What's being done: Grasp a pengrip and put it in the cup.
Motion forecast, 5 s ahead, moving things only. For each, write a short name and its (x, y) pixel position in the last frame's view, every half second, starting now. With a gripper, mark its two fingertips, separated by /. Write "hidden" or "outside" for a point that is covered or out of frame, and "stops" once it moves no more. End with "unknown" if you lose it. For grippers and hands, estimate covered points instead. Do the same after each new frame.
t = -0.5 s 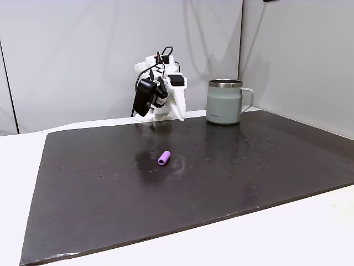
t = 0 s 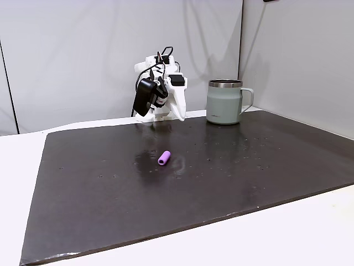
purple pen grip: (164, 158) (164, 158) (164, 158) (164, 158) (164, 158) (164, 158) (161, 158) (157, 158) (179, 128) (206, 84) (220, 66)
white robot gripper: (181, 120)/(184, 120) (172, 116)/(174, 115) (162, 112)/(165, 110) (155, 112)/(160, 111) (157, 132)/(176, 134) (151, 148)/(173, 150) (151, 155)/(167, 156) (153, 160)/(161, 160) (176, 131)/(183, 130) (203, 86)/(210, 85) (218, 69)/(224, 66)

